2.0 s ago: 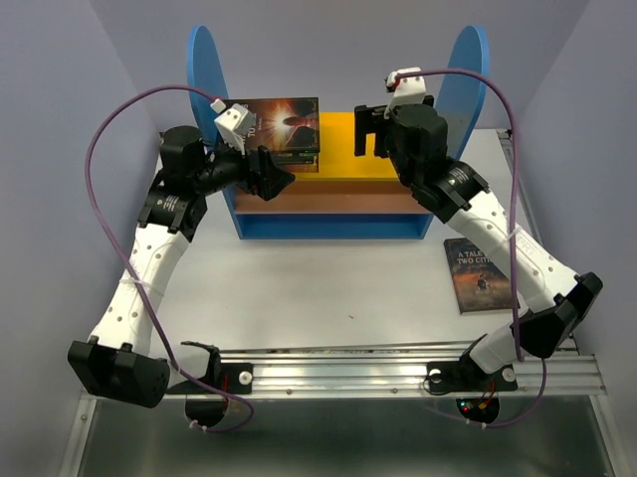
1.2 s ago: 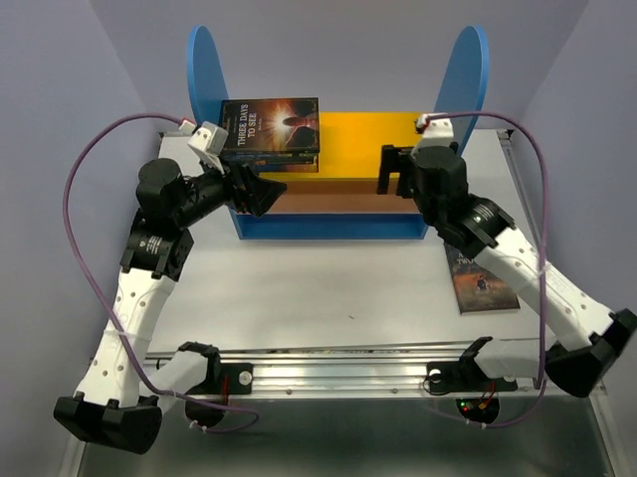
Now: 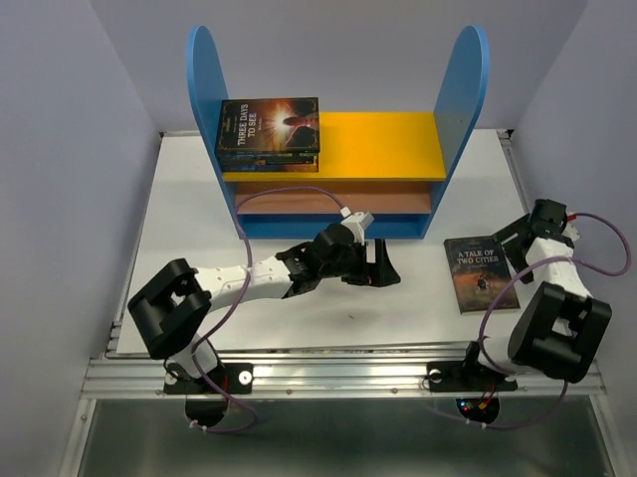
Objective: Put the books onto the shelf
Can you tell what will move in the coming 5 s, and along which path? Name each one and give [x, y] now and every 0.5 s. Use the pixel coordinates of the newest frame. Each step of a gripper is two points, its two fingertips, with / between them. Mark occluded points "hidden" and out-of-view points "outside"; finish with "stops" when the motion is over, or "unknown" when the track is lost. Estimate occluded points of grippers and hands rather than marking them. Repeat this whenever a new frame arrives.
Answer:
A Tale of Two Cities book: [481, 274] [480, 274] [459, 273] [456, 272] [453, 269] [452, 265] [458, 269] [461, 259] [438, 242] [427, 242] [406, 249]
robot's left gripper: [373, 274]/[399, 278] [387, 272]/[413, 272] [397, 270]/[422, 267] [417, 274]/[439, 275] [423, 276]/[431, 277] [424, 277]/[430, 277] [427, 277]/[434, 278] [423, 265]/[449, 271] [397, 260]/[417, 270] [399, 267]/[410, 273] [391, 279]/[394, 280]
robot's right gripper: [500, 246]/[520, 274] [493, 248]/[508, 277] [471, 255]/[486, 282] [463, 260]/[477, 287] [464, 248]/[477, 272] [456, 253]/[466, 270] [461, 273]/[464, 277] [474, 247]/[477, 251] [441, 245]/[444, 248] [429, 250]/[430, 252] [431, 237]/[448, 248]

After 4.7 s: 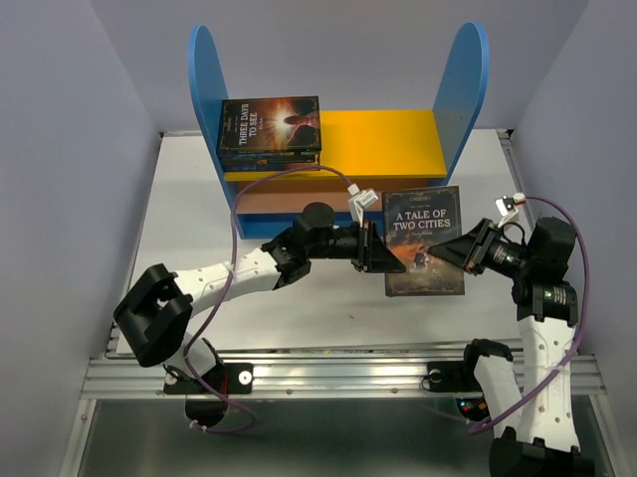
A Tale of Two Cities book: [423, 241] [395, 254] [358, 134] [290, 100] [262, 108] [271, 123] stops
robot's left gripper: [403, 266]/[405, 267] [379, 278]/[382, 279] [356, 171]/[361, 172] [309, 128]/[315, 123] [281, 134]/[288, 120] [279, 141]/[295, 110] [277, 160]/[293, 131] [283, 167]/[303, 140] [281, 172]/[302, 146] [264, 154]/[289, 130] [262, 153]/[287, 130]
robot's right gripper: [429, 248]/[430, 250] [444, 232]/[467, 247] [452, 233]/[478, 249] [453, 234]/[479, 251] [458, 239]/[486, 258] [459, 241]/[487, 260] [450, 242]/[477, 258] [443, 218]/[466, 229] [346, 215]/[377, 210] [331, 162]/[368, 158] [325, 144]/[362, 137]

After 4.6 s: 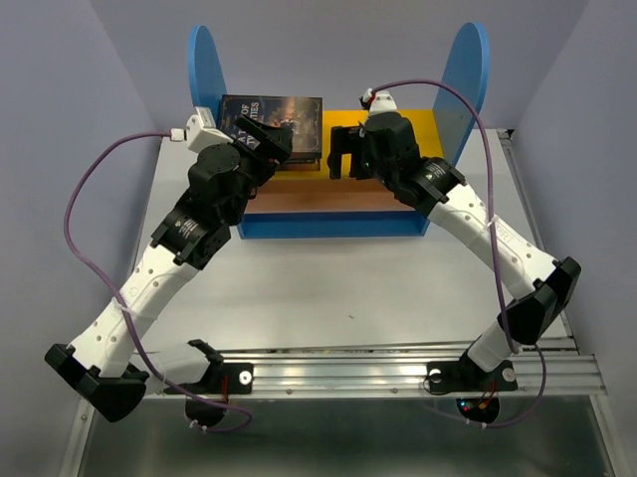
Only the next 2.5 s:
robot's left gripper: [264, 154]/[289, 130] [261, 152]/[287, 129] [260, 151]/[286, 128] [255, 144]/[280, 120] [252, 143]/[278, 120] [230, 212]/[257, 193]
robot's right gripper: [331, 158]/[368, 154] [324, 144]/[362, 137] [320, 135]/[358, 126] [321, 134]/[358, 125] [325, 131]/[364, 123] [403, 189]/[443, 195]

